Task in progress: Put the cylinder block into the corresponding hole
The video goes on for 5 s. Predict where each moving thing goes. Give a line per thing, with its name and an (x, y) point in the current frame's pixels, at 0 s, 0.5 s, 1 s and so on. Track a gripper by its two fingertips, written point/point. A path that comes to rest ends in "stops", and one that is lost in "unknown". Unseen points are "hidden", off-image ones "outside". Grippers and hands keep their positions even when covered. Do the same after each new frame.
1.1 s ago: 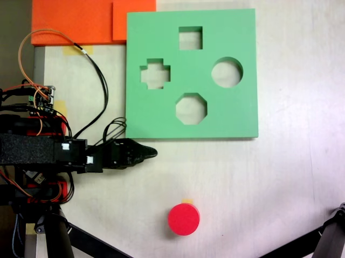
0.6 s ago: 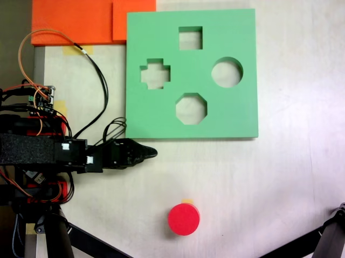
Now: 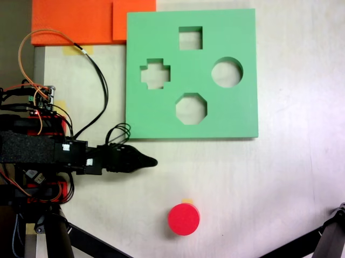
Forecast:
red cylinder block: (184, 219) (184, 219) (184, 219) (184, 219) (184, 219) (187, 218) (189, 218) (191, 189) (193, 153) (207, 115) (221, 77)
black robot gripper: (156, 162)/(156, 163) (160, 150)/(150, 188) (161, 154)/(149, 195) (176, 171)/(153, 213) (190, 187)/(159, 228) (197, 196)/(171, 234) (204, 205)/(183, 239) (205, 175)/(191, 211) (203, 134)/(198, 175) (213, 97)/(217, 134) (223, 59)/(235, 93)

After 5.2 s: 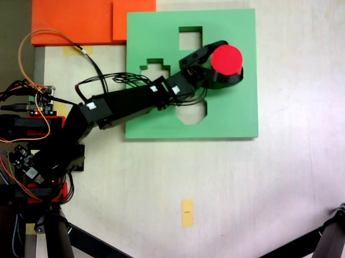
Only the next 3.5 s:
red cylinder block: (226, 61) (227, 66) (227, 68) stops
black robot gripper: (227, 44)/(242, 76) (226, 48)/(241, 81) (214, 55)/(227, 95) (187, 74)/(196, 119) (170, 115)/(174, 134) (156, 148)/(156, 147) stops

